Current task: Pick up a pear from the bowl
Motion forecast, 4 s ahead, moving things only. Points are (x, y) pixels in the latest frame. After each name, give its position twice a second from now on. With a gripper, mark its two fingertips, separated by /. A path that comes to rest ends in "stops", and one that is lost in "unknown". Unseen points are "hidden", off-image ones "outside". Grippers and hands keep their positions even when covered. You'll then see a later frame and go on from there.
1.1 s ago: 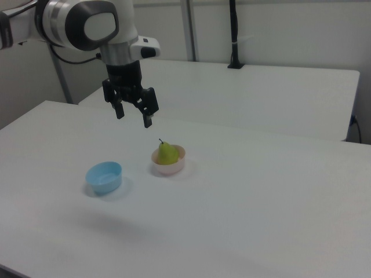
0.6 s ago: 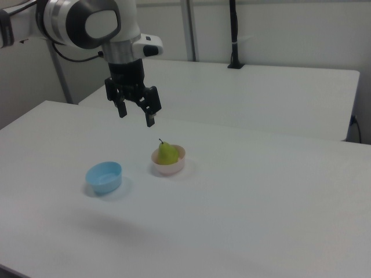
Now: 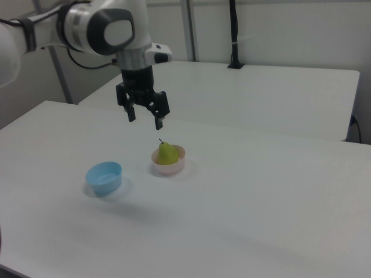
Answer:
green pear: (168, 154) (168, 154) (168, 154) (168, 149) (169, 140) (165, 148) (156, 179) (154, 192) (156, 200)
gripper: (159, 128)/(134, 121) (175, 141)/(154, 135) (175, 152)/(156, 147) (176, 155)/(162, 152) (177, 146)/(164, 144) (172, 141)/(157, 139) (162, 179)/(146, 175) (166, 196)/(150, 193) (173, 187)/(147, 184)

